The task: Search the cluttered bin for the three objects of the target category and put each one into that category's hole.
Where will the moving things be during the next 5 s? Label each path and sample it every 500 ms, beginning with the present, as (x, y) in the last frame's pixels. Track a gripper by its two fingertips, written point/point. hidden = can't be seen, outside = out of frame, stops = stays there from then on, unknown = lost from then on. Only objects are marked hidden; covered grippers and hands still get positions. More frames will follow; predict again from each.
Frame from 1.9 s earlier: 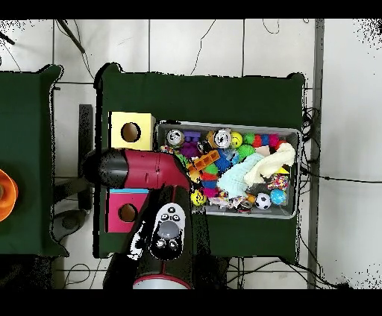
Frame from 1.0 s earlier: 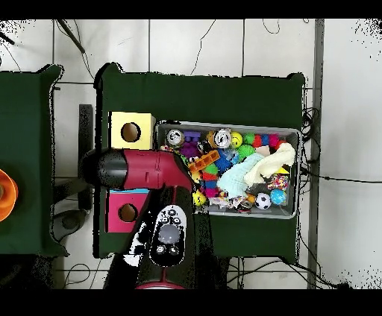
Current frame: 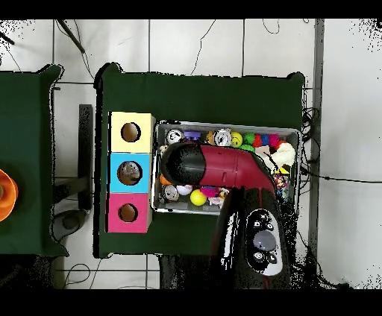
gripper: (201, 149)/(203, 149) (193, 143)/(205, 147) (194, 134)/(206, 137) (208, 140)/(220, 144) (209, 146)/(220, 150) (205, 151)/(217, 154) (212, 161)/(223, 164) (213, 161)/(225, 163) (199, 159)/(211, 157) (192, 155)/(203, 151) (201, 160)/(212, 155)

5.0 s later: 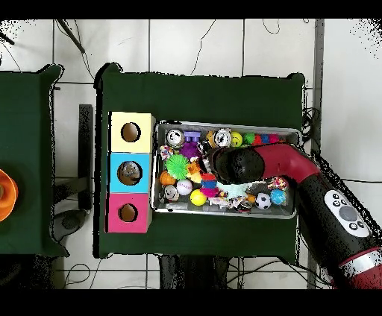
gripper: (202, 160)/(212, 155) (209, 158)/(220, 152) (215, 143)/(225, 135) (225, 131)/(234, 123) (237, 132)/(246, 124) (253, 150)/(263, 142) (253, 162)/(264, 156) (242, 162)/(253, 156) (228, 163)/(239, 157) (222, 160)/(232, 154) (222, 156)/(232, 150)

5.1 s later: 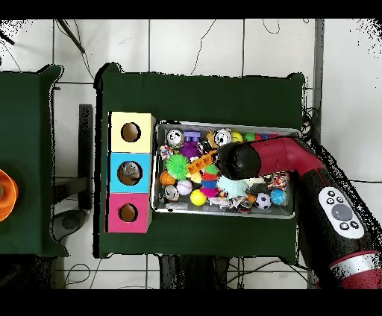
gripper: (222, 156)/(232, 150) (223, 158)/(233, 152) (226, 155)/(235, 149) (232, 153)/(242, 146) (238, 151)/(243, 147) (241, 148)/(241, 148) (241, 148)/(241, 148) (242, 148)/(242, 148) (244, 152)/(244, 152) (232, 146)/(232, 146) (196, 138)/(196, 138)

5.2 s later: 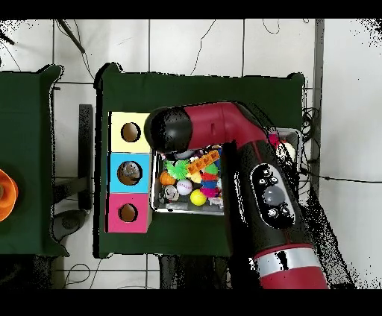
crumpled clear plastic wrapper: hidden hidden hidden hidden (144, 168) (140, 169) (141, 170) (138, 171) (131, 173) (128, 167) (127, 163)
gripper: (180, 139)/(180, 139) (164, 144)/(164, 144) (166, 145)/(166, 145) (167, 147)/(167, 147) (158, 152)/(158, 152) (154, 153)/(154, 153) (157, 153)/(157, 153) (154, 155)/(154, 155) (141, 160)/(141, 160) (136, 154)/(136, 154) (134, 147)/(134, 147)

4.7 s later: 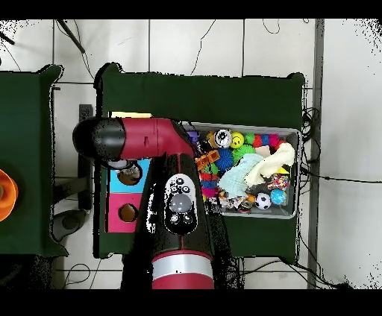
crumpled clear plastic wrapper: (127, 164) (128, 163) (128, 163) (128, 164) (127, 164) (125, 167) (123, 176) (123, 185) (122, 191) stops
gripper: (135, 150)/(135, 150) (134, 146)/(134, 146) (135, 146)/(135, 146) (135, 147)/(135, 147) (136, 150)/(136, 150) (136, 154)/(136, 154) (136, 160)/(136, 160) (140, 176)/(140, 176) (139, 177)/(139, 177) (135, 180)/(135, 180) (134, 178)/(134, 178)

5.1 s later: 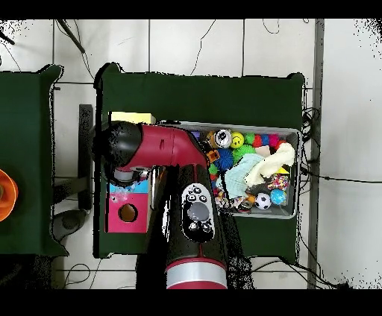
crumpled clear plastic wrapper: (121, 190) hidden hidden hidden (130, 171) stops
gripper: (134, 177)/(135, 177) (128, 175)/(141, 177) (128, 175)/(141, 177) (141, 168)/(154, 169) (170, 146)/(183, 148) (191, 147)/(203, 149) (204, 155)/(216, 157) (206, 164)/(218, 167) (217, 171)/(229, 173) (228, 175)/(240, 177) (232, 174)/(244, 176)

